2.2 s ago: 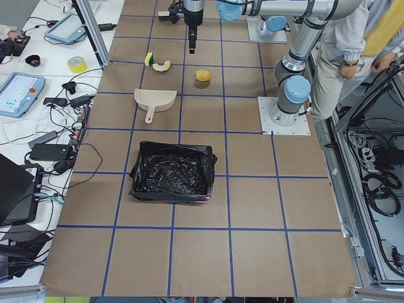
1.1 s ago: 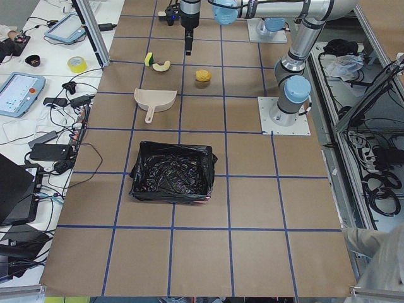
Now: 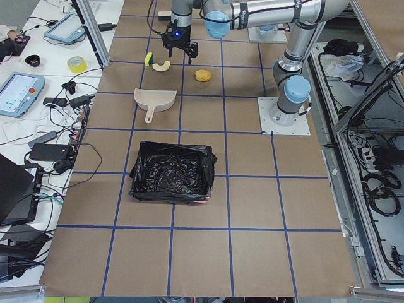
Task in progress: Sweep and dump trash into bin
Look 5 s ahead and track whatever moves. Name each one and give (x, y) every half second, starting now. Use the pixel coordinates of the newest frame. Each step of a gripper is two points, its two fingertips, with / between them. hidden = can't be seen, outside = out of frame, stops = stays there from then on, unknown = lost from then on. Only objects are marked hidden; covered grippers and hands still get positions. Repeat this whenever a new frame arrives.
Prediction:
beige dustpan: (155, 102) (155, 102) (155, 102) (155, 102) (155, 102) (155, 102) (155, 102) (155, 98) (156, 94) (157, 92) (159, 90)
white hand brush with black bristles: (173, 15) (173, 15) (173, 15) (173, 15) (174, 16) (171, 16) (164, 17) (159, 23) (158, 31) (160, 37) (162, 42)
robot's left gripper: (189, 65)/(171, 59) (171, 80)/(152, 75) (156, 94)/(137, 91) (154, 105)/(137, 103) (157, 111)/(140, 110) (160, 113)/(143, 113) (161, 116)/(146, 116) (155, 114)/(149, 114) (151, 108)/(145, 108) (152, 100)/(146, 99) (155, 101)/(149, 100)
robot's right gripper: outside (194, 10)/(190, 3) (193, 14)/(190, 6) (193, 15)/(191, 10) (193, 15)/(192, 12) (193, 13)/(192, 10) (185, 9)/(184, 6) (180, 23)/(179, 20) (179, 34)/(178, 31) (180, 42)/(180, 38) (180, 45)/(180, 41)

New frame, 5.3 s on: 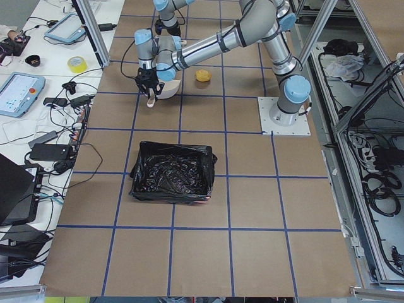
beige dustpan: (160, 89) (159, 89) (159, 89) (159, 89) (159, 88) (159, 87) (159, 85) (169, 87) (181, 89) (201, 92) (201, 92)
white hand brush with black bristles: (163, 45) (162, 51) hidden hidden hidden hidden (165, 38) (181, 39) (196, 42) (197, 59) (196, 65)
curved pale pastry piece: hidden hidden hidden hidden hidden hidden (163, 81) (172, 82) (184, 84) (203, 89) (203, 90)
robot's left gripper: (156, 101)/(150, 101) (155, 101)/(150, 101) (155, 101)/(149, 101) (154, 101)/(148, 101) (154, 101)/(148, 101) (154, 101)/(148, 101) (154, 99)/(148, 99) (159, 96)/(153, 96) (176, 104)/(170, 103) (198, 106)/(192, 106) (203, 108)/(197, 108)
robot's right gripper: (181, 48)/(181, 44) (183, 51)/(183, 47) (185, 56)/(185, 53) (185, 64)/(185, 61) (182, 74)/(183, 70) (179, 72)/(180, 69) (181, 44)/(181, 40) (202, 31)/(202, 27) (215, 43)/(215, 40) (220, 60)/(220, 56) (220, 66)/(221, 62)

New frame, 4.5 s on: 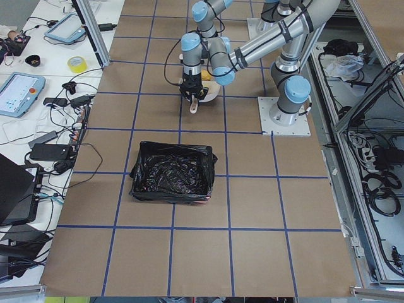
beige dustpan: (201, 92) (201, 92) (200, 93) (200, 93) (199, 93) (198, 91) (194, 85) (186, 87) (176, 95) (165, 103) (162, 122)
white hand brush with black bristles: (197, 59) (196, 64) (195, 70) (193, 74) (189, 76) (184, 72) (173, 51) (167, 35) (167, 22) (166, 9) (167, 8)
yellow-green sponge: hidden hidden hidden (194, 93) (194, 93) (194, 93) hidden hidden hidden (155, 109) hidden
round golden bread roll: (203, 76) (203, 76) (204, 77) (204, 79) (204, 82) (203, 82) (200, 74) (194, 75) (185, 84) (176, 93) (176, 112)
robot's left gripper: (197, 106)/(191, 106) (203, 108)/(197, 108) (202, 106)/(196, 106) (201, 107)/(195, 106) (201, 106)/(195, 106) (201, 106)/(195, 106) (198, 102)/(192, 102) (189, 91)/(183, 91) (175, 97)/(168, 97) (171, 124)/(164, 124) (168, 150)/(160, 150)
robot's right gripper: (220, 60)/(220, 56) (220, 65)/(221, 62) (220, 76)/(221, 72) (215, 82)/(216, 79) (212, 84)/(212, 81) (206, 76)/(207, 72) (197, 54)/(197, 51) (184, 30)/(184, 27) (177, 12)/(177, 9) (183, 7)/(183, 4) (189, 12)/(189, 10)

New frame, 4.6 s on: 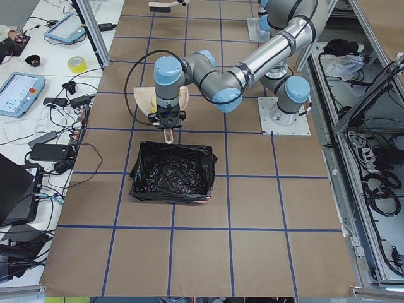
beige dustpan: (162, 105) (162, 128) (162, 150) (160, 164) (154, 166) (149, 169) (141, 161) (136, 146) (140, 117) (145, 89) (153, 87)
white hand brush with black bristles: (165, 6) (168, 9) (170, 11) stops
yellow-green sponge: (155, 109) hidden hidden hidden hidden (162, 157) (165, 158) stops
curved pale pastry piece: hidden hidden hidden (170, 164) (170, 165) (170, 167) (178, 168) (184, 168) stops
round golden bread roll: (174, 95) (176, 117) (178, 140) (182, 154) (188, 158) (195, 163) stops
robot's left gripper: (171, 131)/(163, 132) (167, 156)/(159, 156) (162, 180)/(153, 179) (154, 197)/(145, 194) (133, 191)/(126, 185) (121, 173)/(116, 165) (112, 155)/(109, 146) (106, 145)/(104, 136) (107, 110)/(104, 103) (124, 96)/(118, 91) (142, 96)/(135, 93)
robot's right gripper: (185, 8)/(185, 5) (189, 13)/(190, 10) (190, 14)/(190, 11) (190, 14)/(190, 11) (190, 14)/(190, 11) (190, 14)/(190, 12) (190, 15)/(190, 12) (189, 15)/(189, 13) (188, 15)/(188, 13) (185, 15)/(185, 9) (182, 12)/(182, 3)

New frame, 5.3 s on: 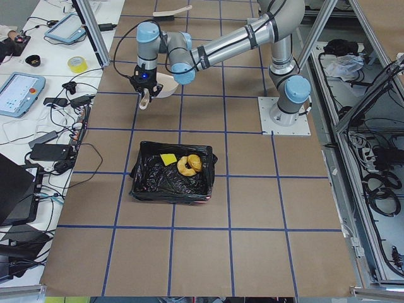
beige dustpan: (158, 86) (156, 89) (153, 91) (152, 93) (153, 93) stops
robot's left gripper: (150, 102)/(143, 100) (151, 110)/(145, 110) (151, 111)/(145, 110) (150, 110)/(144, 109) (152, 110)/(146, 110) (154, 111)/(148, 111) (153, 111)/(147, 111) (153, 110)/(147, 110) (156, 110)/(149, 109) (157, 101)/(146, 99) (152, 82)/(142, 74)

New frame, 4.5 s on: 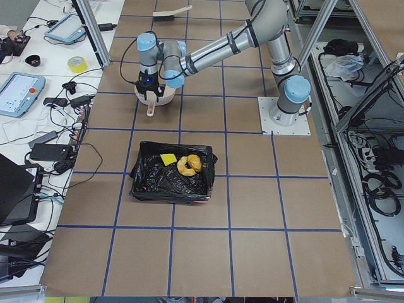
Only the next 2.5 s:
robot's left gripper: (157, 102)/(146, 100) (152, 82)/(142, 75) (163, 70)/(151, 59) (175, 61)/(167, 49) (184, 47)/(182, 34) (195, 44)/(197, 31)

